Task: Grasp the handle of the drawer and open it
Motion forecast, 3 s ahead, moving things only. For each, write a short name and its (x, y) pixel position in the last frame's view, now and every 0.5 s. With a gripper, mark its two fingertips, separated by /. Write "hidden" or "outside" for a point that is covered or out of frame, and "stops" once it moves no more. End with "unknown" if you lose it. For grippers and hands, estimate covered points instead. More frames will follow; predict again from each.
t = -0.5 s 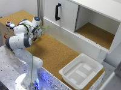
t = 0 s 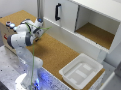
wooden drawer: (24, 34) (24, 34) (24, 34) (24, 34) (24, 34) (26, 36) (29, 38)
gripper: (37, 36)/(32, 32) (37, 36)/(32, 32) (36, 36)/(33, 32) (35, 34)/(34, 33) (36, 35)/(35, 33) (38, 36)/(37, 35) (40, 37)/(39, 36)

